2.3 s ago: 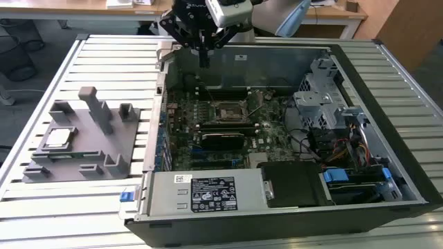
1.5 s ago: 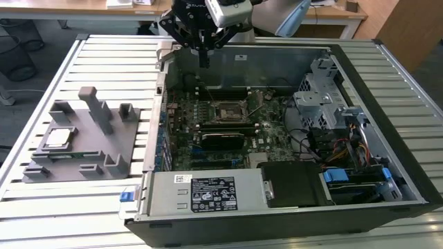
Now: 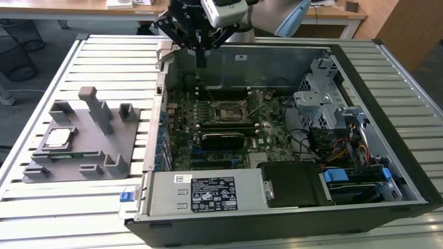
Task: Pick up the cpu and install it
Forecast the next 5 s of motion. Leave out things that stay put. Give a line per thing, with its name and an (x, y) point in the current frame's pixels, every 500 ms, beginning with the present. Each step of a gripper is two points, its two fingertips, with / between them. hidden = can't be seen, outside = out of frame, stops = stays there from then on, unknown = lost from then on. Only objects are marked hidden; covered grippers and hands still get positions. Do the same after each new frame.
gripper: (201, 70)/(201, 70) (201, 70)/(200, 70) (200, 70)/(200, 70) (199, 70)/(199, 70) (199, 70)/(199, 70) (198, 70)/(198, 70) (198, 70)/(198, 70) (197, 70)/(197, 70) (197, 70)/(196, 70) (196, 70)/(196, 70) (192, 71)/(192, 71)

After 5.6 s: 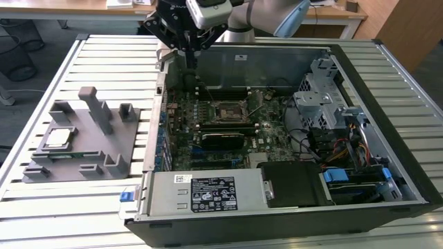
gripper: (192, 71)/(191, 71) (189, 71)/(189, 71) (185, 71)/(184, 71) (181, 72)/(181, 72) (179, 72)/(179, 72) (177, 72)/(177, 72) (175, 72)/(175, 72) (172, 72)/(172, 72) (169, 73)/(169, 73) (164, 73)/(164, 73) (157, 73)/(157, 73)

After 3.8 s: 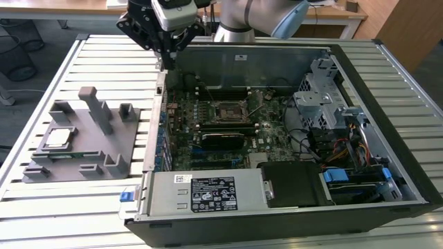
gripper: (170, 72)/(170, 72) (166, 73)/(166, 73) (161, 73)/(160, 73) (151, 73)/(151, 73) (144, 73)/(143, 73) (139, 73)/(139, 73) (134, 74)/(134, 74) (125, 74)/(124, 74) (112, 74)/(112, 74) (100, 75)/(99, 75) (93, 75)/(92, 75)

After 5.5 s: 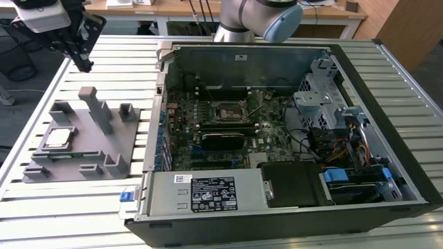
gripper: (89, 75)/(89, 75) (87, 75)/(86, 75) (84, 76)/(83, 76) (81, 76)/(81, 76) (78, 76)/(78, 76) (75, 76)/(75, 76) (73, 77)/(73, 77) (70, 77)/(70, 77) (68, 77)/(67, 77) (65, 77)/(65, 77) (62, 78)/(62, 78)

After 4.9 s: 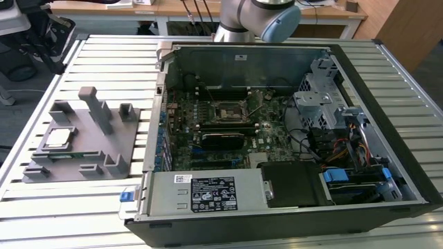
gripper: (63, 78)/(62, 78) (59, 78)/(59, 78) (53, 79)/(52, 79) (45, 81)/(45, 81) (36, 82)/(36, 82) (29, 82)/(29, 82) (23, 83)/(23, 83) (20, 83)/(19, 83) stops

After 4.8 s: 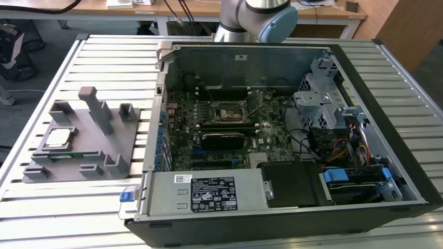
gripper: (19, 84)/(19, 84) (21, 87)/(21, 87) (23, 90)/(23, 90) (25, 93)/(25, 93) (27, 95)/(26, 95) (28, 97)/(27, 97) (33, 99)/(22, 99) (39, 101)/(16, 100) (43, 101)/(12, 100) stops

